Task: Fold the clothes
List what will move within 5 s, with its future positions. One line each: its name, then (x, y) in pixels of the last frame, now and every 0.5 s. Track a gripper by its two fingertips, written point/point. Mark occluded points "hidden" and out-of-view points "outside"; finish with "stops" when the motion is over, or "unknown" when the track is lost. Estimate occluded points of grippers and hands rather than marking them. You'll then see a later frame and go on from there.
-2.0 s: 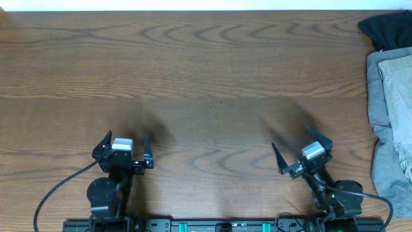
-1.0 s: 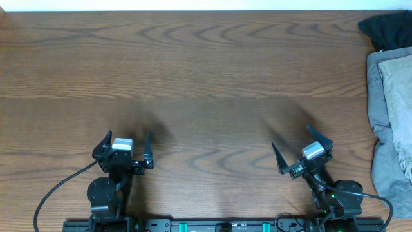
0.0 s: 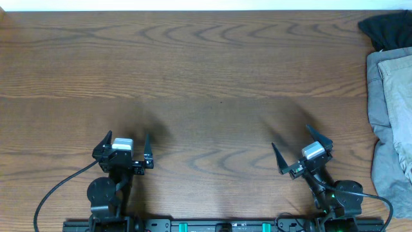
robot's left gripper: (113, 132)/(148, 135) (116, 132)/(150, 136) (131, 132)/(162, 139) (131, 131)/(162, 138) (123, 113)/(156, 116) (128, 101)/(159, 100) (132, 111)/(161, 109) stops
robot's right gripper: (273, 144)/(304, 126) (272, 144)/(304, 126) (264, 154)/(293, 128) (270, 146)/(299, 125) (273, 111)/(302, 101) (262, 93)/(288, 94) (345, 43)/(375, 56) (365, 66)/(392, 80) (389, 78)/outside (387, 85)/(409, 93) (408, 84)/outside

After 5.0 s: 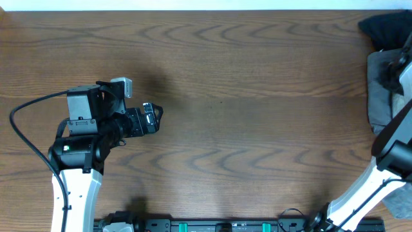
khaki shorts: (403, 111) (409, 114) (381, 110) (307, 81) (277, 80) (271, 79) (248, 81) (228, 100) stops
robot's left gripper: (133, 112)/(162, 109) (133, 113)/(162, 110) (133, 112)/(162, 110) (123, 110)/(155, 108) (118, 111)/(151, 108) (125, 114)/(155, 110) (123, 116)/(154, 111) (121, 118)/(152, 113) (128, 125)/(157, 118) stops
robot's right gripper: (405, 86)/(410, 87) outside (385, 12)/(385, 12) (231, 48)/(235, 47) (179, 85)/(191, 77) (237, 59)/(237, 59) (199, 82)/(199, 82) (198, 104)/(200, 104) (271, 64)/(283, 66) (312, 73)/(326, 80) (299, 91)/(312, 97)

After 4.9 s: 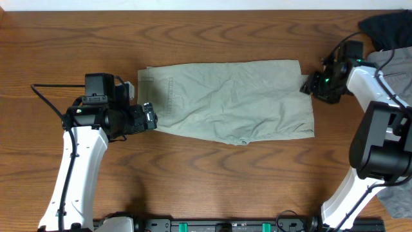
robot's left gripper: (128, 125)/(157, 118) (128, 125)/(157, 118) (128, 122)/(157, 116) (128, 122)/(157, 115) (127, 115)/(156, 109) (124, 91)/(150, 86) (124, 82)/(150, 77) (132, 87)/(156, 81) (131, 82)/(155, 78) (136, 119)/(159, 111) (134, 103)/(152, 99)
robot's right gripper: (300, 90)/(313, 96) (295, 72)/(307, 76) (288, 60)/(300, 62) (287, 60)/(296, 62) (289, 58)/(289, 58) (299, 47)/(299, 47) (304, 64)/(304, 64) (325, 54)/(329, 55) (306, 67)/(317, 69) (290, 73)/(300, 75) (290, 73)/(300, 75)

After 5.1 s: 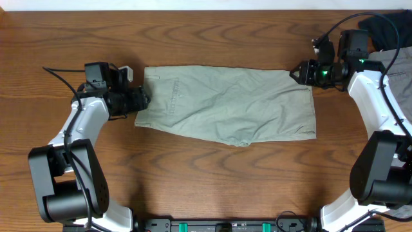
khaki shorts: (229, 104) (229, 106) (229, 115) (229, 115) (229, 115) (229, 115) (229, 115) (229, 115) (223, 114) (216, 112) (216, 112)
robot's left gripper: (139, 103)/(149, 100) (155, 120)/(156, 120) (154, 142)/(157, 141) (121, 99)/(137, 92) (137, 102)/(145, 97) (148, 93)/(149, 93) (154, 96)/(156, 95) (165, 105)/(171, 104) (155, 103)/(163, 101) (146, 94)/(154, 92) (136, 103)/(148, 102)

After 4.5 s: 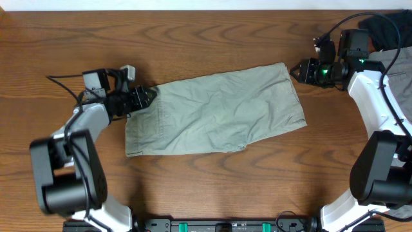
khaki shorts: (216, 112) (216, 112) (217, 112) (218, 110) (220, 109) (221, 109) (218, 112) (215, 115) (221, 109) (228, 101) (224, 106)
robot's left gripper: (146, 94)/(154, 92) (136, 103)/(148, 102) (144, 94)/(144, 94) (142, 95)/(142, 95) (147, 102)/(148, 103) (151, 113)/(152, 114) (151, 115)/(152, 115) (151, 115)/(152, 115) (151, 116)/(152, 116) (150, 112)/(151, 113) (150, 110)/(151, 111)
robot's right gripper: (291, 71)/(301, 74) (291, 71)/(301, 74) (296, 67)/(305, 69) (285, 59)/(296, 59) (272, 56)/(283, 54) (270, 58)/(283, 56) (264, 65)/(275, 62) (253, 69)/(262, 64) (257, 69)/(258, 69) (278, 50)/(278, 50) (277, 50)/(279, 50)

